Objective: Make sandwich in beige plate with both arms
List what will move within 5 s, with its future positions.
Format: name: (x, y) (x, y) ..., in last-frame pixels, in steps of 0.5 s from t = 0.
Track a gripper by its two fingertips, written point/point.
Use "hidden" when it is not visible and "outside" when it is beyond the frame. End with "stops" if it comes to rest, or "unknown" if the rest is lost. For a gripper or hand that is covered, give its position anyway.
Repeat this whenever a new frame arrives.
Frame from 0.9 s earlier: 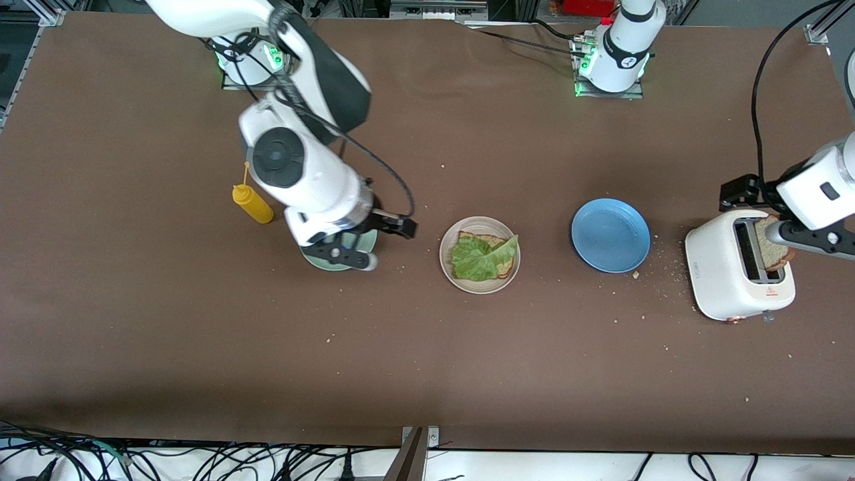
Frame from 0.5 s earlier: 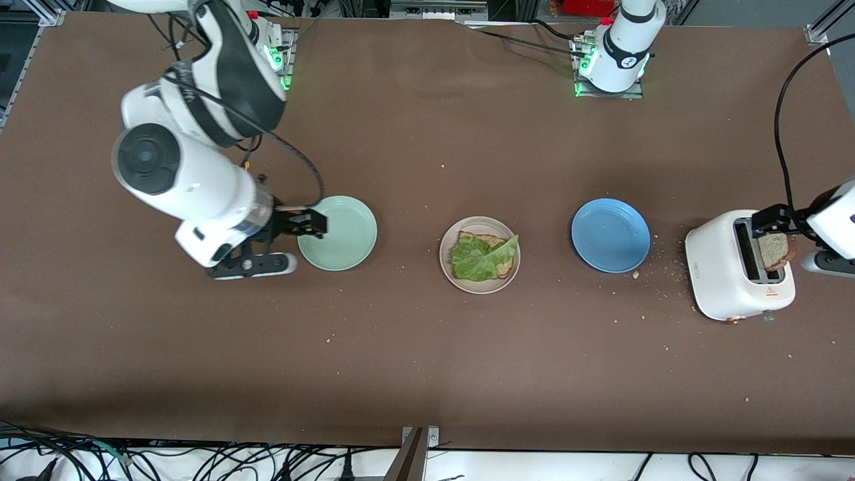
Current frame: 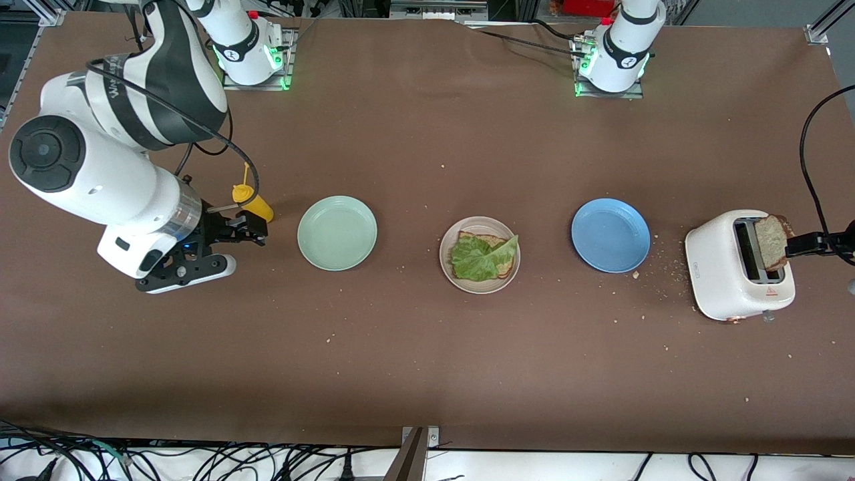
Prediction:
toasted bread slice: (771, 244) (771, 244) (770, 244) (771, 243) (775, 237) (755, 226) (636, 223) (543, 241) (499, 253) (484, 254) (481, 258)
robot's left gripper: (788, 252)/(842, 253) (774, 248)/(820, 248) (771, 244)/(785, 244) (778, 243)/(781, 243) (785, 234)/(789, 234) (776, 218)/(780, 218) (649, 216)/(653, 216) (553, 237)/(556, 237) (514, 254)/(515, 255) (498, 255)/(499, 256) (496, 259)/(497, 260)
robot's right gripper: (212, 252)/(259, 240) (177, 243)/(227, 234) (142, 244)/(194, 236) (136, 248)/(186, 241) (132, 243)/(184, 236) (111, 231)/(166, 225) (114, 224)/(168, 217) (126, 226)/(179, 219) stops

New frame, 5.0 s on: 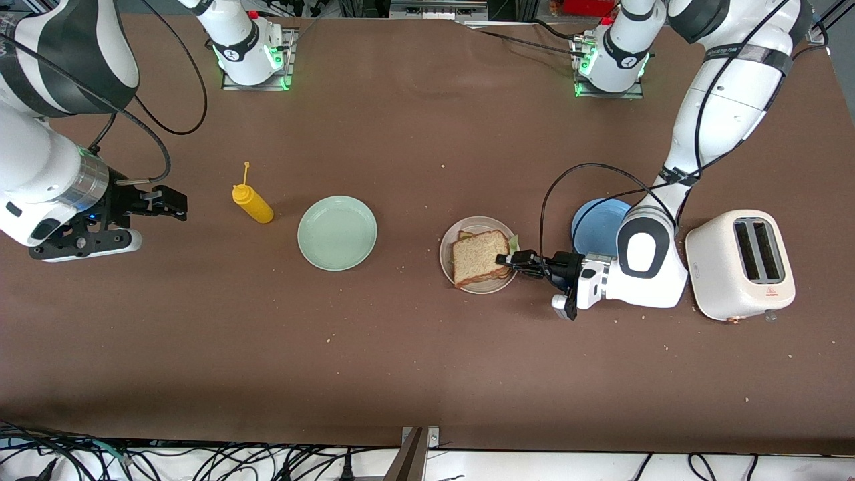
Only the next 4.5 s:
robot's left gripper: (496, 259)/(497, 260) (502, 260)/(509, 268) (524, 254)/(543, 271) (565, 245)/(596, 266) (630, 221)/(675, 240) (651, 201)/(703, 209) (674, 197)/(727, 202) (670, 185)/(721, 190) (658, 175)/(709, 181) (663, 176)/(714, 181)

